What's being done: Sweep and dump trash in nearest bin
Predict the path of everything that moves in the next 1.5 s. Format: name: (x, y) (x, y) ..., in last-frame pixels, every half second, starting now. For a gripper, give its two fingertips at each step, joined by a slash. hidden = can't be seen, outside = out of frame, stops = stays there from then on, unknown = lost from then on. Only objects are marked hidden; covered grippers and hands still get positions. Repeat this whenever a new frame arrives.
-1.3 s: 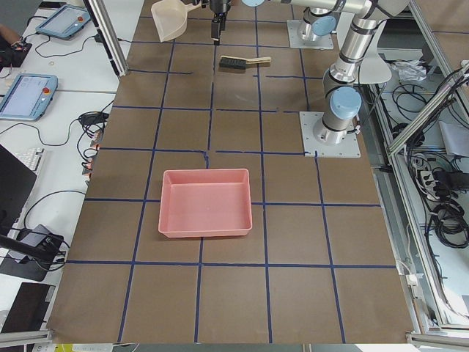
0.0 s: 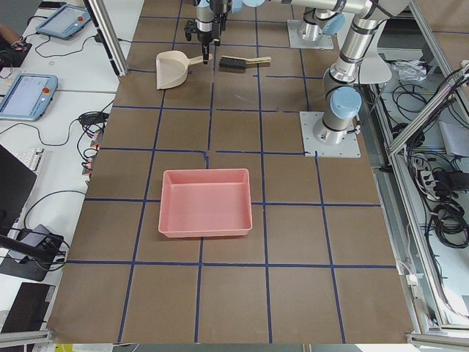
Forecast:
robot's right gripper: (206, 64)/(206, 60) (200, 52)/(200, 42) (211, 7)/outside outside

